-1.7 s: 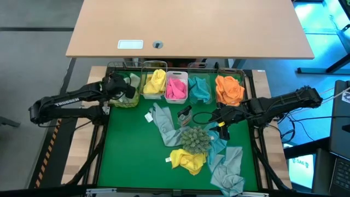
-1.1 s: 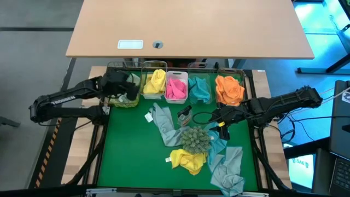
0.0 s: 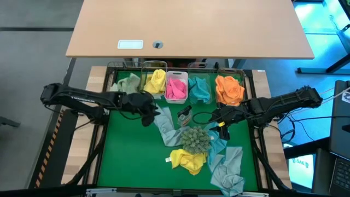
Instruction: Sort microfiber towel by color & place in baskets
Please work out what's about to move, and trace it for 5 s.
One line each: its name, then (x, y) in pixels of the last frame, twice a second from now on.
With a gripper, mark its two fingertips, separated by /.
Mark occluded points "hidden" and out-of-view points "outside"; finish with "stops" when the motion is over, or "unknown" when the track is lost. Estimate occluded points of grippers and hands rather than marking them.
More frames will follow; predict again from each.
pale blue towel: (167, 127) (167, 127) (167, 127) (168, 127) (168, 127) (169, 127) (170, 127) (174, 121) (174, 116) (175, 113) (175, 112)
robot's left gripper: (158, 109)/(160, 114) (164, 120)/(165, 125) (163, 126)/(164, 131) (165, 128)/(166, 133) (167, 131)/(168, 132) (168, 129)/(168, 129) (168, 123)/(168, 124) (167, 114)/(167, 115) (167, 105)/(167, 106) stops
robot's right gripper: (209, 130)/(209, 122) (209, 130)/(209, 122) (209, 130)/(209, 122) (209, 130)/(209, 122) (209, 130)/(209, 122) (208, 130)/(207, 122) (202, 129)/(201, 121) (195, 123)/(194, 113) (195, 117)/(194, 107) (188, 111)/(188, 100) (183, 109)/(184, 99)

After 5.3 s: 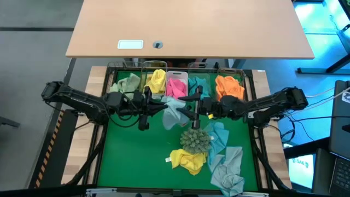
pale blue towel: (174, 112) (175, 114) (176, 114) (176, 115) (184, 102) (199, 79) (204, 73) (201, 81) (200, 85) stops
robot's right gripper: (178, 108)/(179, 98) (175, 111)/(175, 104) (175, 107)/(175, 107) (173, 105)/(173, 105) (183, 88)/(184, 88) (201, 62)/(201, 61) (203, 61)/(203, 60) (194, 76)/(194, 76) (191, 76)/(191, 76) (204, 74)/(204, 74) (203, 77)/(203, 76)

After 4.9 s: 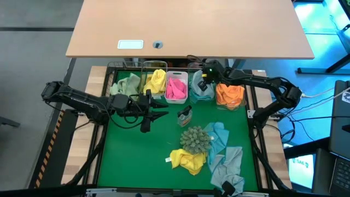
robot's left gripper: (168, 107)/(168, 112) (168, 107)/(168, 112) (168, 107)/(168, 112) (168, 107)/(168, 112) (168, 107)/(168, 112) (168, 107)/(168, 112) (168, 107)/(168, 112) (168, 107)/(168, 112) (168, 107)/(168, 112) (168, 107)/(168, 112) (160, 101)/(159, 107)
robot's right gripper: (203, 76)/(204, 76) (200, 80)/(202, 77) (204, 77)/(209, 72) (208, 81)/(211, 75) (210, 113)/(211, 106) (218, 139)/(218, 131) (220, 140)/(221, 132) (216, 138)/(218, 131) (217, 137)/(218, 131) (217, 135)/(217, 135) (219, 136)/(219, 135)

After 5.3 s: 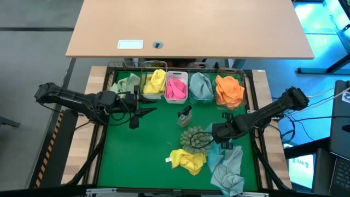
teal towel: (214, 142) (211, 121) (207, 100) (204, 79) (202, 85) (201, 87) stops
robot's left gripper: (156, 102)/(156, 108) (156, 105)/(156, 110) (156, 106)/(156, 112) (156, 106)/(156, 111) (156, 106)/(156, 111) (156, 106)/(156, 111) (156, 106)/(156, 111) (156, 106)/(156, 111) (156, 106)/(156, 111) (156, 106)/(156, 112) (157, 111)/(156, 117)
robot's right gripper: (221, 133)/(221, 132) (221, 116)/(221, 116) (215, 84)/(216, 84) (210, 71)/(210, 70) (203, 75)/(204, 74) (201, 82)/(202, 82) (202, 82)/(202, 82) (206, 83)/(209, 80) (206, 73)/(208, 69) (204, 77)/(205, 72) (196, 81)/(198, 76)

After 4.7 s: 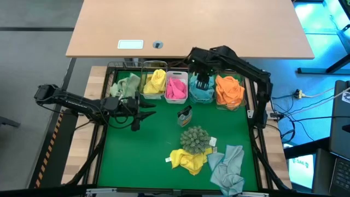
yellow towel: (189, 160) (189, 160) (189, 160) (189, 160) (189, 160) (189, 160) (189, 160) (189, 160) (183, 158) (168, 143) (161, 107)
robot's left gripper: (156, 107)/(156, 112) (160, 122)/(158, 127) (171, 141)/(170, 146) (175, 145)/(174, 150) (177, 149)/(176, 154) (176, 147)/(176, 154) (179, 150)/(178, 157) (178, 154)/(178, 154) (174, 148)/(174, 148) (168, 127)/(168, 127) (153, 93)/(153, 93)
robot's right gripper: (201, 78)/(202, 72) (196, 83)/(197, 77) (196, 83)/(197, 77) (196, 83)/(197, 77) (196, 83)/(197, 77) (196, 83)/(197, 77) (196, 83)/(197, 78) (200, 84)/(201, 78) (210, 98)/(210, 91) (217, 110)/(218, 104) (215, 117)/(216, 112)

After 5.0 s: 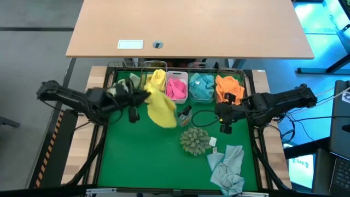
yellow towel: (161, 107) (150, 81) (152, 79) (154, 78) stops
robot's left gripper: (153, 93)/(153, 93) (141, 62)/(141, 62) (139, 47)/(139, 47) (153, 56)/(153, 56) (160, 77)/(160, 77) (157, 87)/(157, 87) (158, 84)/(159, 86) (156, 79)/(158, 82) (154, 81)/(156, 85) (160, 90)/(161, 94) (168, 93)/(169, 98)
robot's right gripper: (215, 117)/(216, 112) (215, 118)/(216, 112) (214, 119)/(215, 113) (214, 119)/(215, 113) (214, 119)/(215, 113) (214, 120)/(215, 114) (215, 124)/(216, 118) (216, 125)/(216, 119) (219, 135)/(220, 130) (227, 149)/(228, 144) (229, 157)/(231, 151)

